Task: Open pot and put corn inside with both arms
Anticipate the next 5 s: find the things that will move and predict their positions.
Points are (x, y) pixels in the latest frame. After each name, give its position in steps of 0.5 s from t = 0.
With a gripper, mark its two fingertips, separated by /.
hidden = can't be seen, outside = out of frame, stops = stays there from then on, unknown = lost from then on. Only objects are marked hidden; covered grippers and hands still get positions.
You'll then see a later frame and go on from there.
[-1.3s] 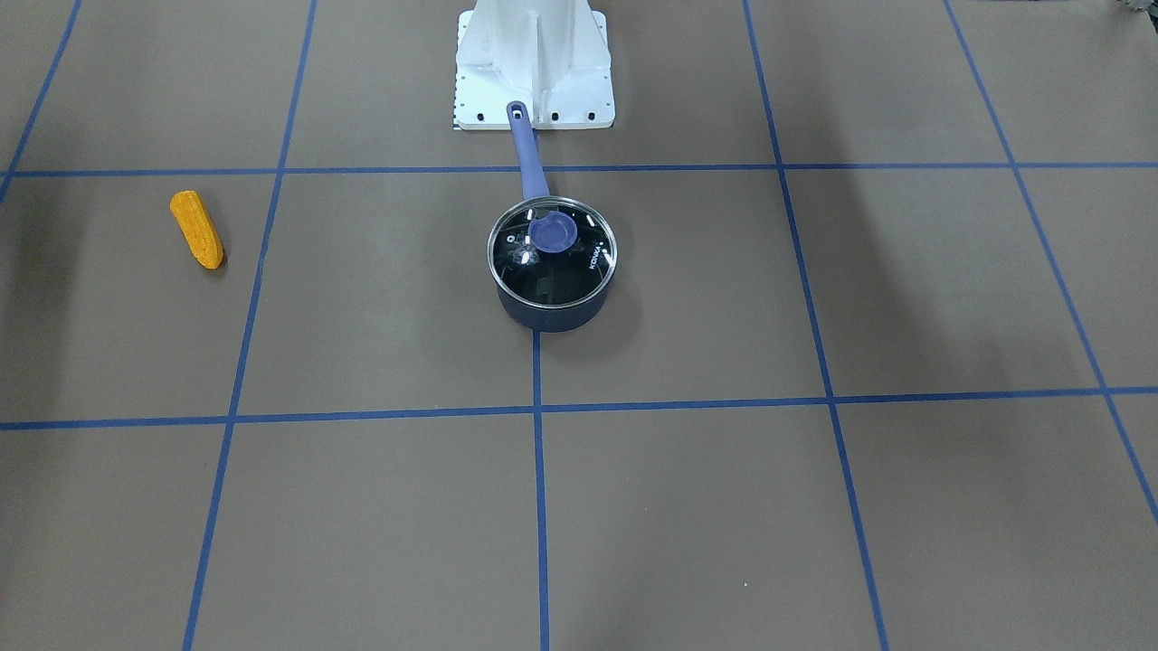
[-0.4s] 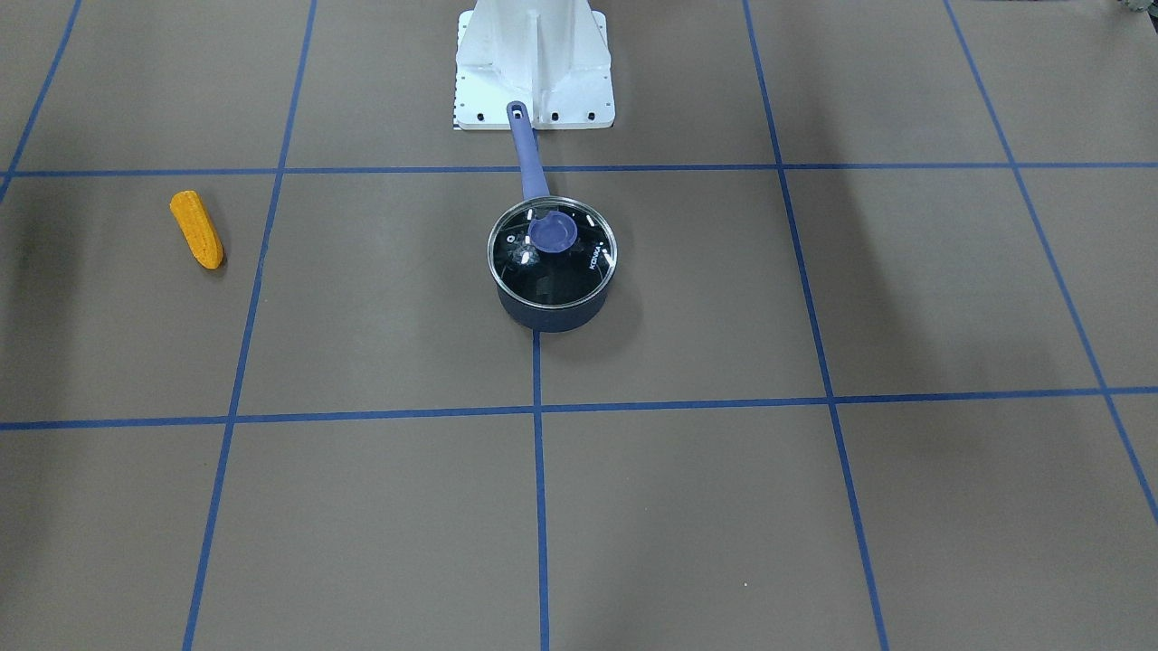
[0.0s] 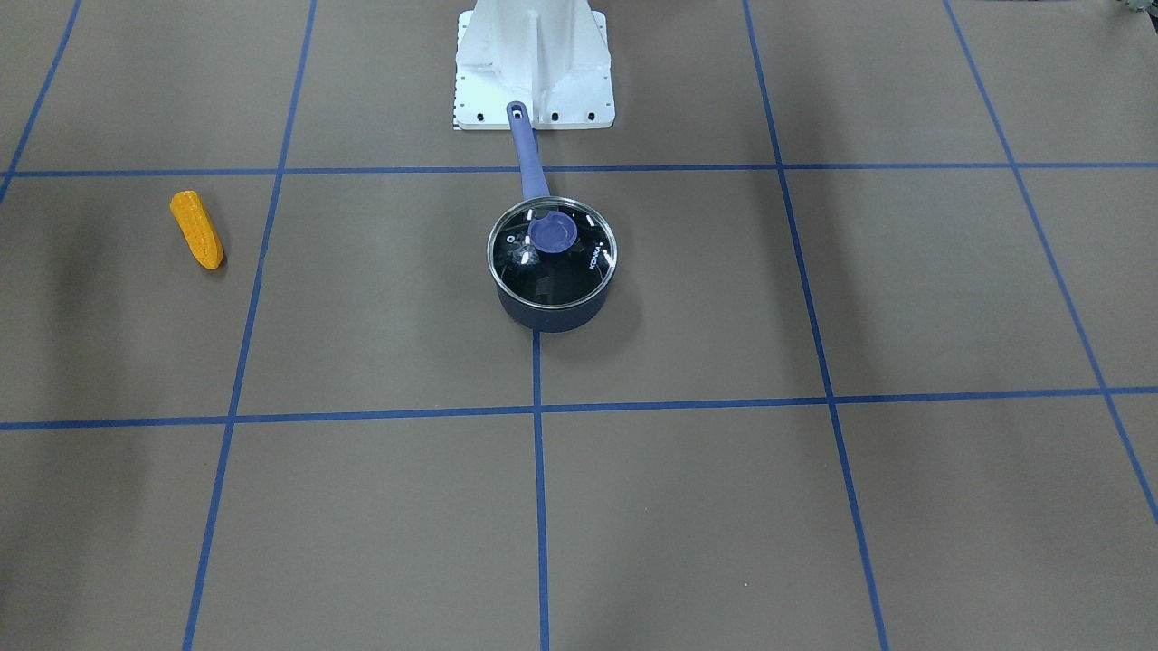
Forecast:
yellow corn cob: (197, 230) (197, 230) (197, 230) (197, 230) (197, 230) (197, 230) (196, 232) (196, 234) (193, 237) (192, 246) (196, 262)
robot's left gripper: outside outside (1156, 163)/(1090, 141) (1082, 180)/(1017, 160) (1038, 187)/(974, 168) (1035, 188)/(971, 169) (1035, 188)/(971, 169) (1035, 190)/(971, 172) (1024, 193)/(959, 175) (901, 209)/(831, 199) (746, 180)/(672, 178)
robot's right gripper: outside (107, 274)/(35, 308) (182, 249)/(115, 281) (215, 233)/(153, 263) (221, 222)/(162, 250) (218, 217)/(167, 243) (211, 225)/(174, 244) (210, 231)/(180, 246) (212, 232)/(187, 245) (209, 242)/(181, 255) (219, 258)/(189, 271)

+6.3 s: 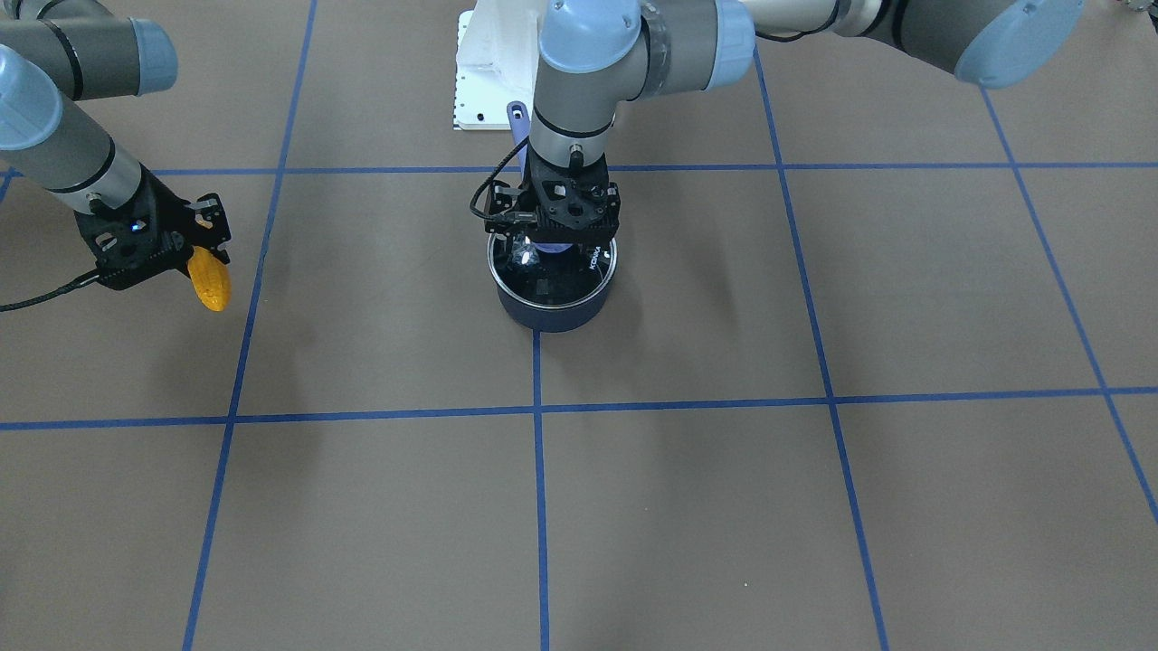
yellow corn cob: (205, 271) (205, 271) (205, 271) (205, 271) (206, 271) (207, 271) (213, 272) (220, 274) (227, 276) (300, 269) (387, 259)
glass lid with blue knob: (552, 250) (552, 250) (552, 250) (552, 250) (552, 250) (552, 250) (567, 242) (590, 231) (614, 219) (697, 223) (779, 236)
robot's left gripper: (579, 255)/(511, 255) (581, 248)/(512, 248) (591, 242)/(522, 242) (584, 236)/(518, 236) (583, 239)/(521, 238) (581, 241)/(523, 241) (581, 245)/(533, 245) (577, 237)/(530, 236) (607, 213)/(559, 209) (722, 208)/(675, 200) (825, 236)/(779, 225)
robot's right gripper: (225, 263)/(196, 276) (226, 263)/(196, 276) (226, 263)/(196, 276) (226, 263)/(197, 276) (227, 262)/(198, 276) (228, 263)/(199, 276) (228, 263)/(199, 276) (227, 263)/(198, 277) (235, 264)/(206, 277) (310, 261)/(280, 273) (430, 243)/(400, 253)

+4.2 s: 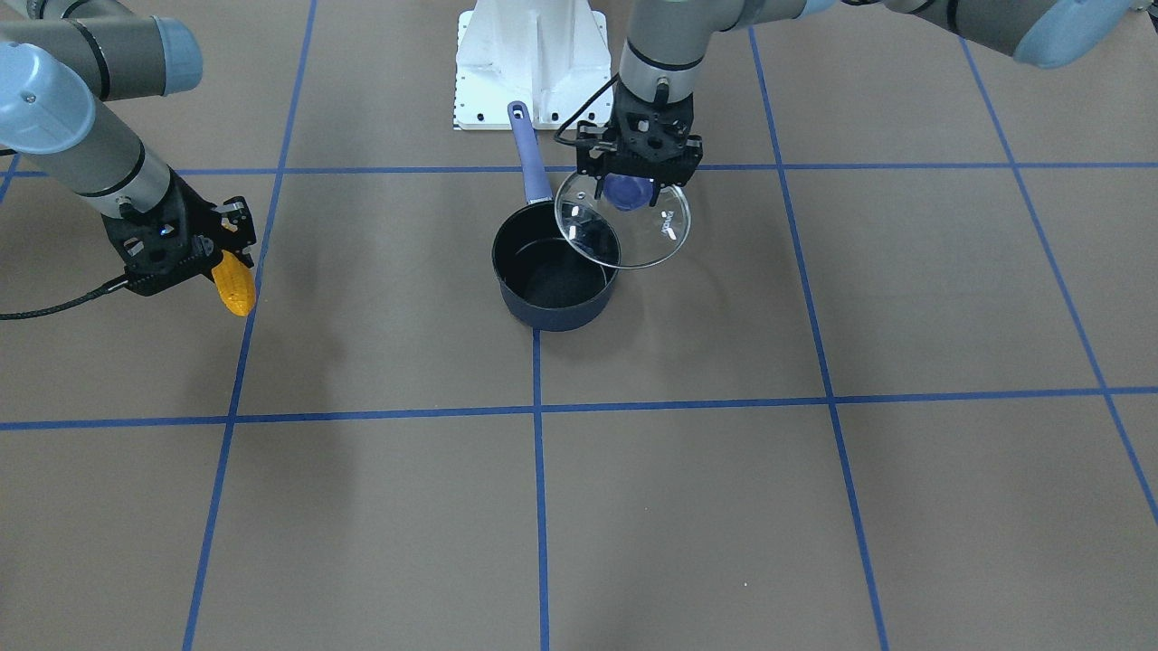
yellow corn cob: (230, 277) (337, 265) (412, 256) (484, 248) (556, 239) (562, 257) (567, 266) stops
glass lid with blue knob: (622, 215) (737, 227) (798, 240) (856, 254) (913, 267) stops
robot's left gripper: (643, 206)/(595, 201) (762, 216)/(714, 208) (857, 245)/(811, 233) (926, 261)/(882, 247) (946, 266)/(903, 252) (950, 268)/(908, 254) (951, 267)/(908, 254) (953, 265)/(911, 252) (954, 264)/(912, 251) (953, 264)/(911, 251) (948, 271)/(906, 259)
robot's right gripper: (248, 266)/(218, 279) (353, 254)/(323, 266) (465, 236)/(435, 246) (538, 221)/(509, 230) (572, 234)/(544, 243) (569, 253)/(541, 262) (582, 266)/(545, 277) (555, 261)/(489, 283) (381, 283)/(305, 309) (165, 316)/(82, 342) (56, 312)/outside

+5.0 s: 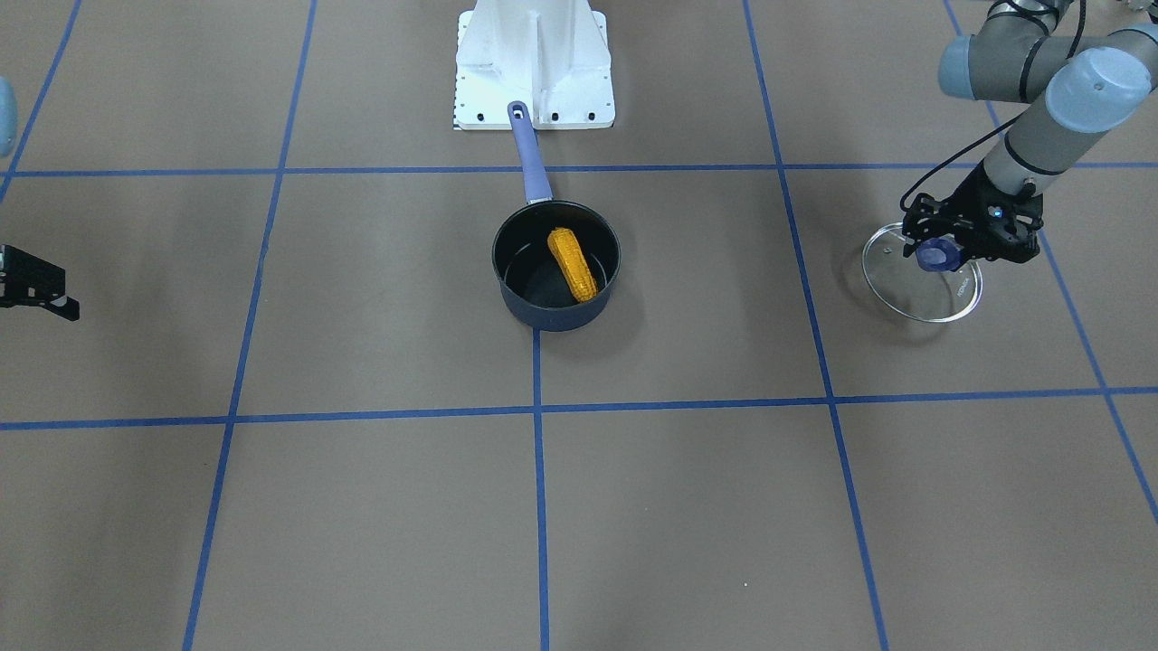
glass lid with blue knob: (921, 271) (913, 285) (909, 288) stops
robot's left gripper: (948, 271)/(907, 258) (942, 280)/(901, 267) (937, 286)/(896, 273) (946, 287)/(889, 269) (946, 275)/(888, 253) (1054, 254)/(995, 232) outside/(1135, 202) outside outside outside outside
robot's right gripper: (58, 312)/outside (31, 311)/outside (30, 312)/outside (29, 312)/outside (26, 315)/outside (4, 330)/outside outside outside outside outside outside

